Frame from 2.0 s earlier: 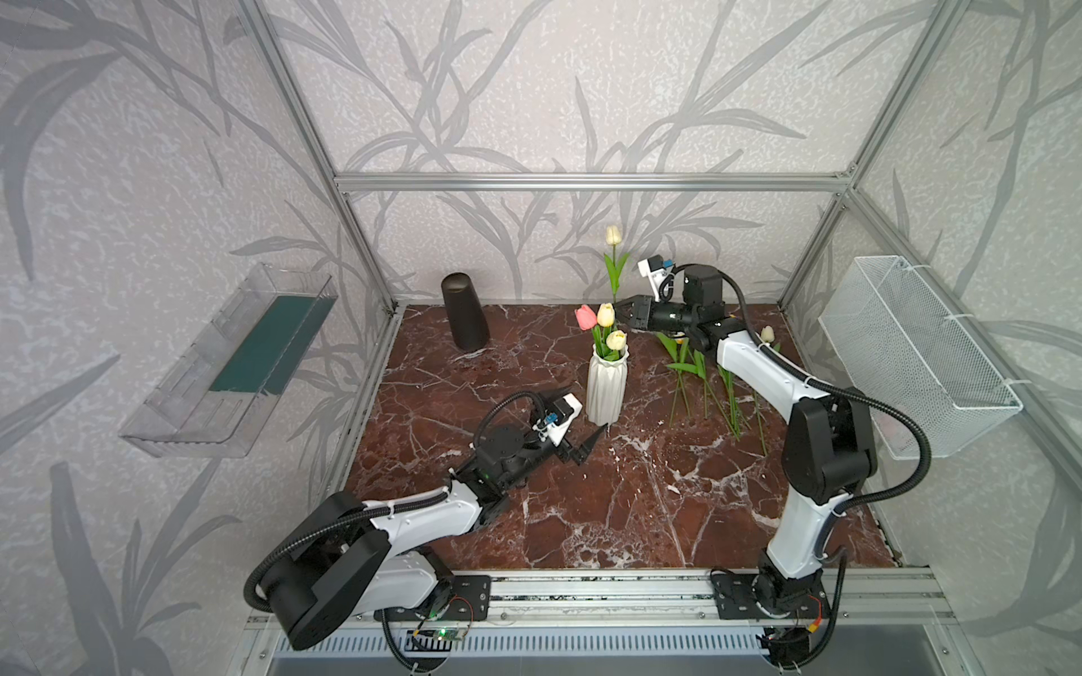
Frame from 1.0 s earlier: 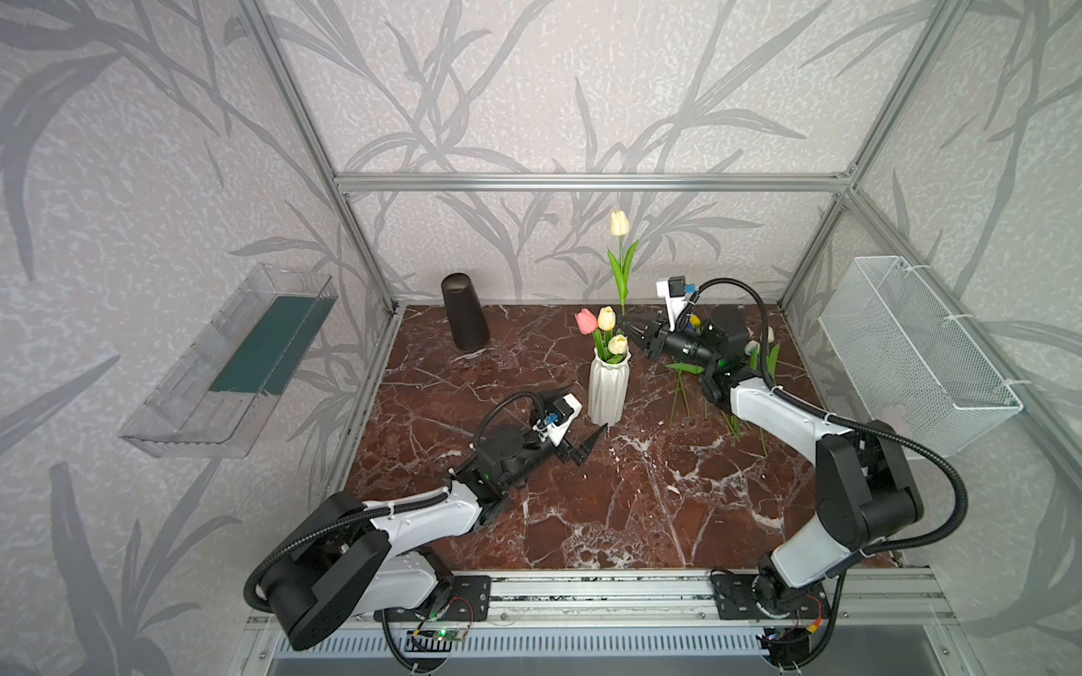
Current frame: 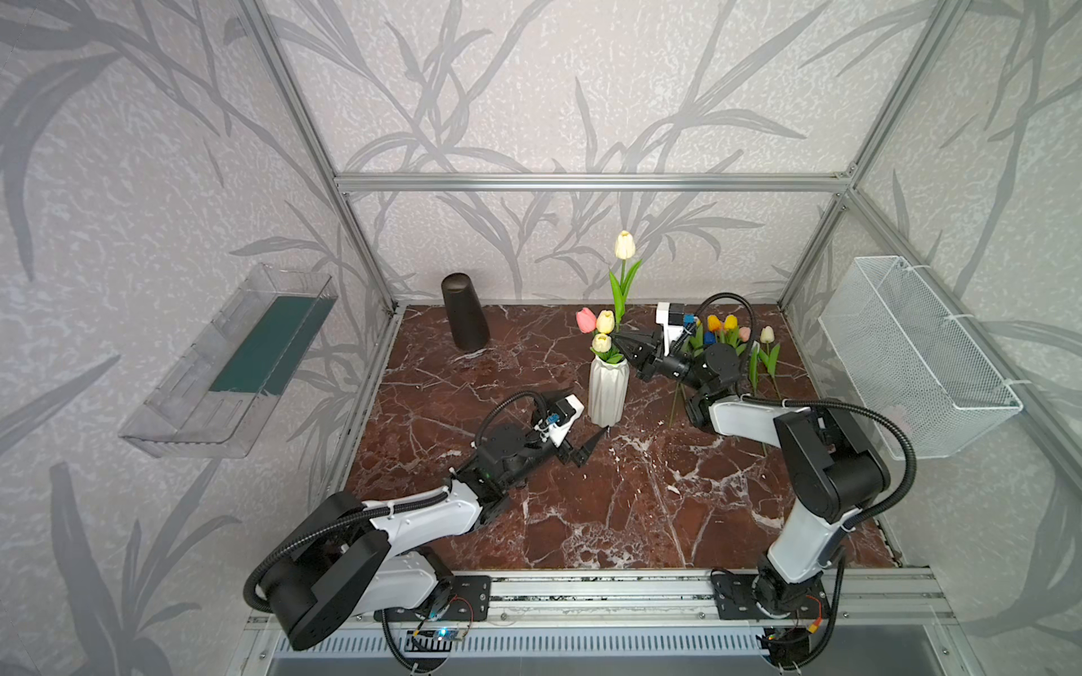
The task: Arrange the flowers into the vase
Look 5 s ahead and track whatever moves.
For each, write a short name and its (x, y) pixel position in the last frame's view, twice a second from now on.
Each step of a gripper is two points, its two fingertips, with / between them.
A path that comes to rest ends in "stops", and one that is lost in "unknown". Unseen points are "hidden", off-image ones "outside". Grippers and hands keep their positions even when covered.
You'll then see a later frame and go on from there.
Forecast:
cream tulip: (620, 296) (625, 289) (612, 296) (609, 290) (605, 284) (604, 281) (602, 279) (622, 269) (661, 269) (660, 258) (645, 255)
robot's right gripper: (611, 334)/(611, 334) (611, 344)/(614, 337) (620, 338)/(620, 338) (632, 320)/(639, 311) (621, 291)/(633, 289) (602, 295)/(609, 297) (597, 290)/(598, 290) (616, 274)/(616, 274) (649, 281)/(650, 280) (648, 263)/(649, 263) (633, 263)/(633, 263)

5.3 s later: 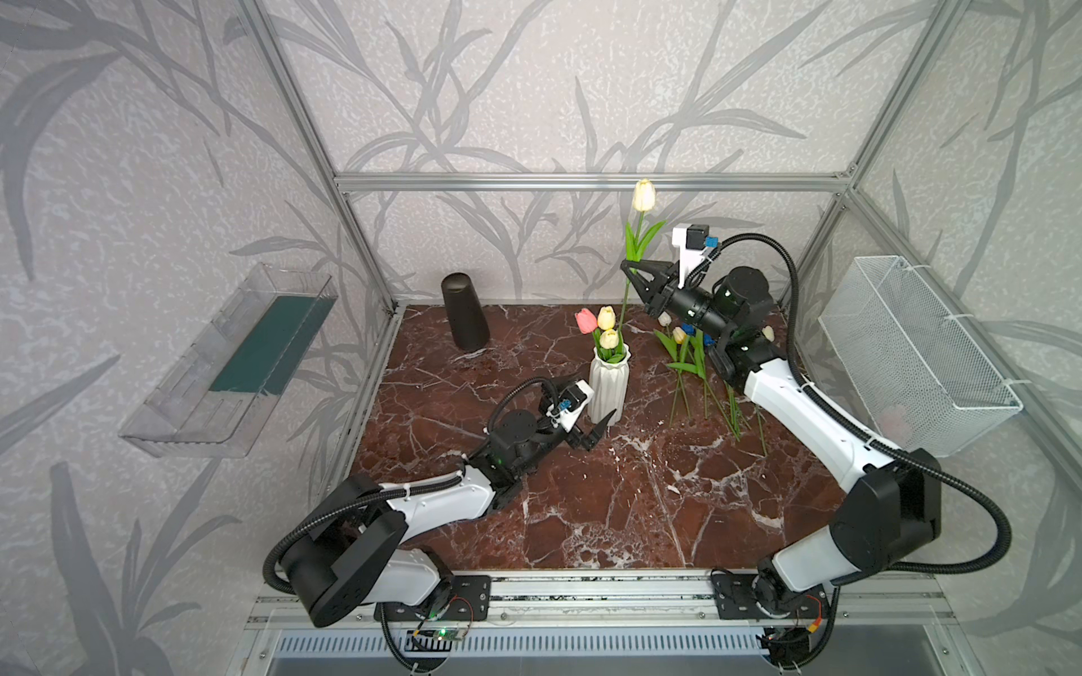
cream tulip: (636, 253) (634, 269) (633, 279) (634, 274) (628, 282) (623, 313) (618, 344) stops
robot's right gripper: (625, 262)/(626, 262) (622, 279)/(623, 279) (623, 287)/(623, 287) (624, 280)/(625, 280) (616, 284)/(617, 283) (612, 316)/(613, 316) (619, 323)/(631, 309) (677, 299)/(693, 293) (677, 376)/(687, 377) (669, 385)/(676, 387) (673, 387)/(683, 389)

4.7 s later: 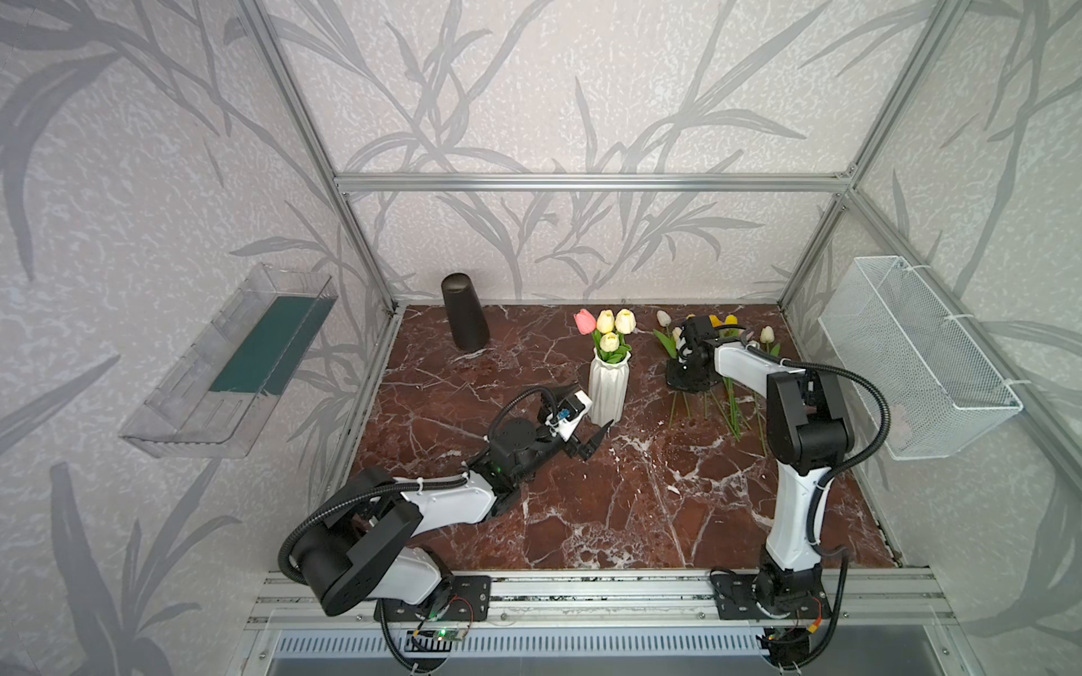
white tulip: (675, 358) (675, 358) (665, 356) (674, 330) (665, 383) (660, 387) (659, 387) (658, 375) (663, 319) (664, 316) (665, 308)
pale yellow tulip: (680, 367) (680, 367) (674, 368) (694, 341) (688, 392) stops
blue tulip: (698, 363) (698, 363) (689, 360) (700, 333) (681, 393) stops
robot's left gripper: (582, 385)/(612, 421) (581, 384)/(612, 420) (581, 382)/(612, 418) (582, 383)/(613, 418) (585, 383)/(616, 419) (586, 383)/(616, 419) (585, 382)/(616, 418) (586, 342)/(621, 376) (599, 336)/(632, 366) (609, 333)/(631, 353) (611, 333)/(625, 345)
robot's right gripper: (668, 385)/(676, 386) (674, 384)/(678, 385) (672, 379)/(672, 379) (690, 356)/(690, 356) (675, 401)/(684, 403) (651, 387)/(664, 384) (656, 402)/(667, 398) (655, 387)/(655, 387) (666, 331)/(666, 330) stops

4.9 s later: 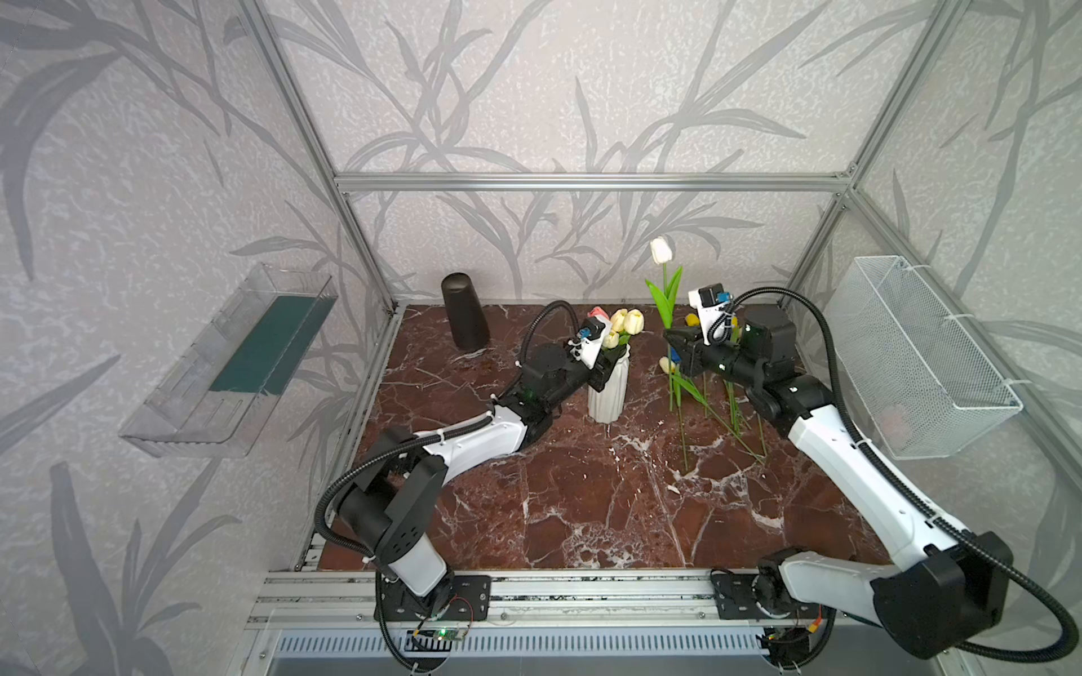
white tulip: (666, 311) (663, 298) (663, 270) (654, 256) (644, 267) (634, 312) (632, 335) stops
blue tulip: (680, 397) (680, 397) (680, 397) (680, 397) (680, 397) (680, 397) (680, 397) (680, 397) (680, 397) (680, 397) (676, 372)
robot's left gripper: (611, 333)/(626, 345) (608, 331)/(620, 340) (601, 323)/(612, 331) (599, 319)/(611, 327) (598, 318)/(610, 326) (598, 318)/(610, 326) (588, 318)/(616, 339) (564, 332)/(598, 359) (570, 394)/(597, 425) (576, 391)/(603, 422) (567, 381)/(599, 411)
robot's right gripper: (665, 333)/(665, 332) (661, 325)/(661, 325) (655, 291)/(655, 291) (645, 276)/(645, 276) (633, 290)/(633, 290) (623, 334)/(624, 333) (623, 347)/(633, 337) (641, 356)/(660, 342) (684, 395)/(696, 396) (672, 407)/(682, 408) (668, 400)/(668, 400)

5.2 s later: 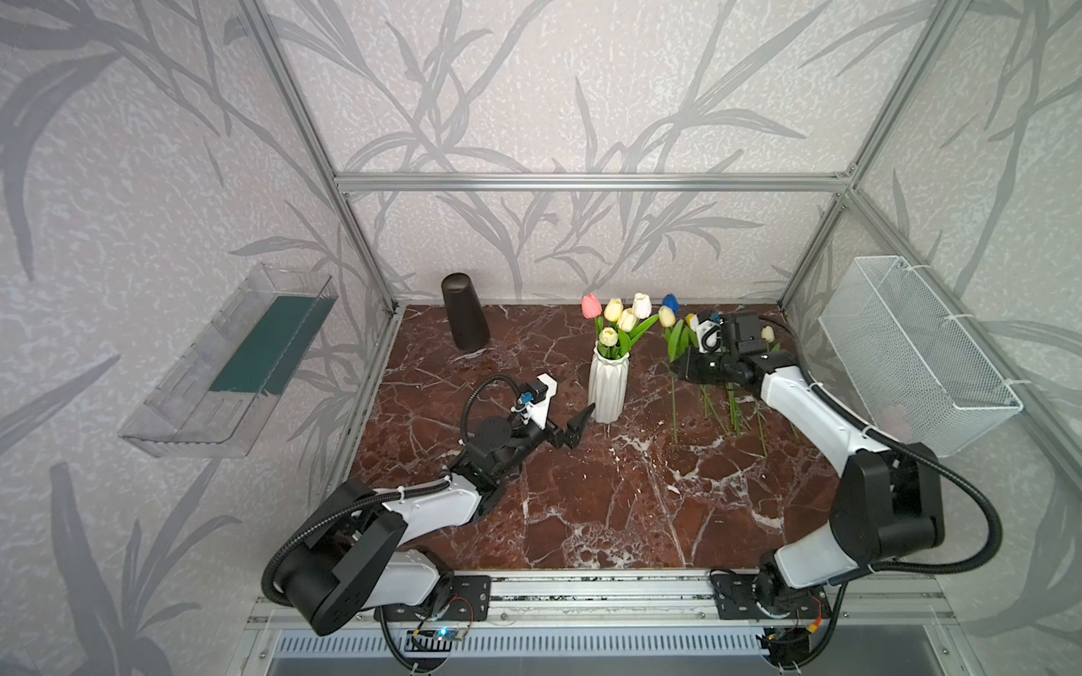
pale yellow tulip: (690, 360) (699, 331) (699, 331) (685, 363) (680, 375) (686, 390) (686, 387) (685, 379) (684, 371) (688, 355) (712, 306)
blue tulip: (673, 355) (687, 317) (689, 318) (676, 363) (671, 380) (668, 402) (670, 402) (663, 401) (656, 400) (649, 400) (641, 406)
robot's right gripper: (670, 368)/(670, 368) (685, 329)/(685, 329) (690, 338)/(690, 338) (677, 401)/(677, 401) (669, 389)/(669, 389) (668, 400)/(668, 400) (679, 391)/(695, 390) (688, 398)/(704, 390) (694, 404)/(696, 403) (695, 377)/(695, 377) (707, 331)/(707, 331)

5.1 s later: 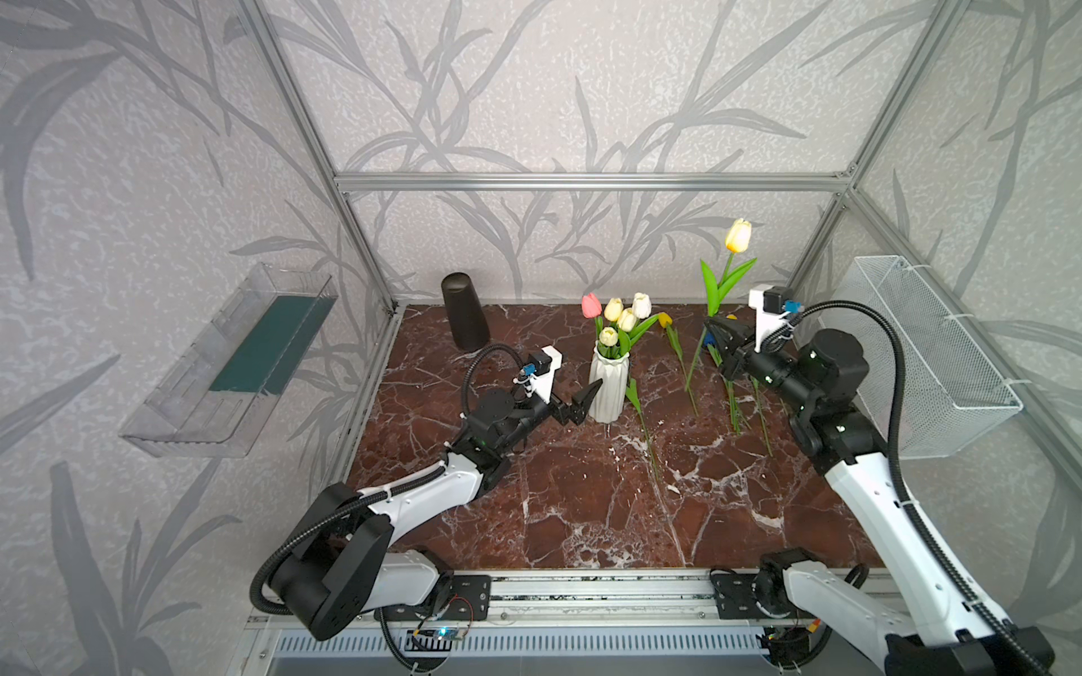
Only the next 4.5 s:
pale yellow tulip: (717, 296) (695, 297) (659, 303) (664, 294) (650, 295) (621, 316) (614, 329) (612, 339) (612, 338) (613, 328)
robot's left gripper: (569, 354)/(599, 381) (596, 330)/(620, 352) (596, 325)/(608, 333) (598, 323)/(607, 330) (600, 318)/(608, 323) (602, 315)/(610, 321) (593, 309)/(610, 322) (567, 321)/(589, 334) (554, 343)/(578, 356) (553, 347)/(577, 360)
robot's right gripper: (706, 320)/(706, 320) (678, 321)/(678, 321) (647, 321)/(647, 321) (651, 307)/(651, 307) (637, 311)/(637, 311) (610, 336)/(610, 336) (603, 351)/(609, 345) (614, 351)/(615, 349) (604, 349)/(609, 343) (605, 337)/(605, 337)

